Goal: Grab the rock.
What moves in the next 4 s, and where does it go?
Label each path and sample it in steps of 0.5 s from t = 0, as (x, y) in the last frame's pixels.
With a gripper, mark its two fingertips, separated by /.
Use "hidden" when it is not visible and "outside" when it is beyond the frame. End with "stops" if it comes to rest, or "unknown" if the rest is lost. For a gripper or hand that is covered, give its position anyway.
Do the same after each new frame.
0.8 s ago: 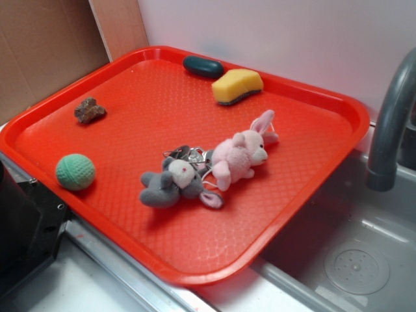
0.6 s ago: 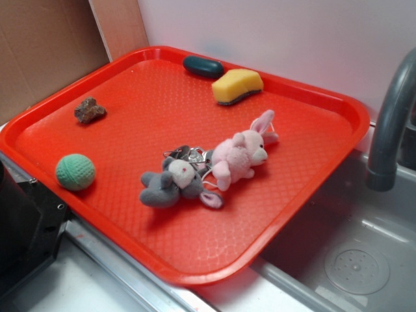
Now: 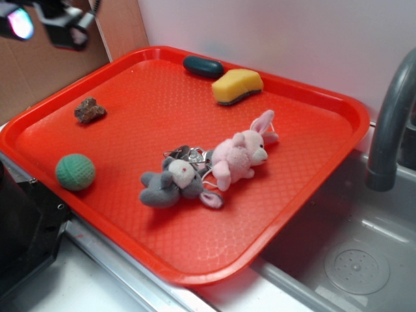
robot's right gripper: (33, 39)/(79, 47) (76, 79)/(118, 77) (93, 111)/(126, 111) (101, 112)/(116, 113) (100, 113)/(111, 114) (91, 113)/(116, 116) (51, 100)/(93, 105) (60, 115)/(98, 125) (86, 115)/(116, 125)

